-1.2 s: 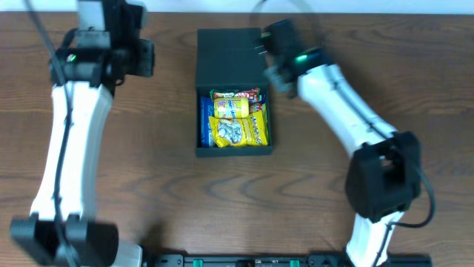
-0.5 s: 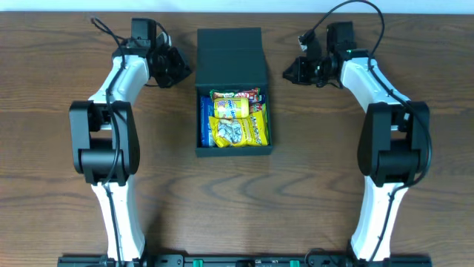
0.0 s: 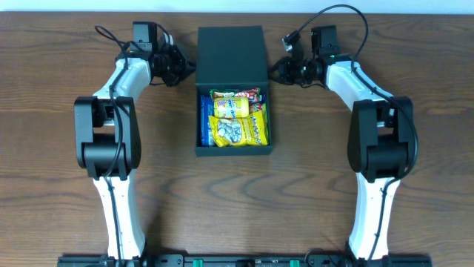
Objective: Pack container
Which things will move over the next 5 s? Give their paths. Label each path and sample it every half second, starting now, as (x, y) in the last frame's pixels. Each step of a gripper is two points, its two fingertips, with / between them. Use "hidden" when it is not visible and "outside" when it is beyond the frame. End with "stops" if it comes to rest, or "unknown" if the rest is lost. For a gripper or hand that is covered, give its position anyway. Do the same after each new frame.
dark green box with hinged lid: (233, 91) (232, 81) (233, 101) (234, 118) stops
left gripper: (196, 67)/(196, 65) (194, 52)/(193, 49) (193, 39)/(192, 36) (186, 79)/(185, 76) (174, 156)/(173, 153) (191, 216)/(191, 213) (181, 195)/(162, 192) (170, 175)/(134, 172) (165, 164)/(124, 161) (167, 164)/(127, 159) (169, 164)/(129, 159)
right gripper: (268, 74)/(269, 71) (267, 64)/(267, 59) (271, 57)/(272, 53) (287, 92)/(288, 89) (308, 154)/(309, 151) (296, 230)/(296, 227) (296, 230)/(296, 227) (296, 230)/(296, 226) (296, 230)/(296, 226) (296, 230)/(296, 226) (300, 222)/(307, 217)

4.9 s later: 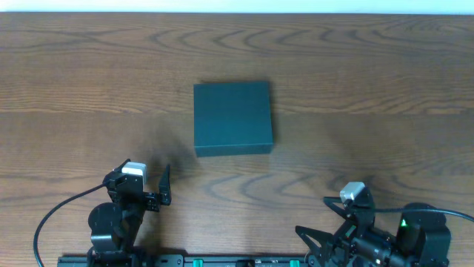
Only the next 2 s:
right gripper: (296, 230)/(296, 226) (314, 192)/(349, 180) (313, 189)/(352, 175) stops

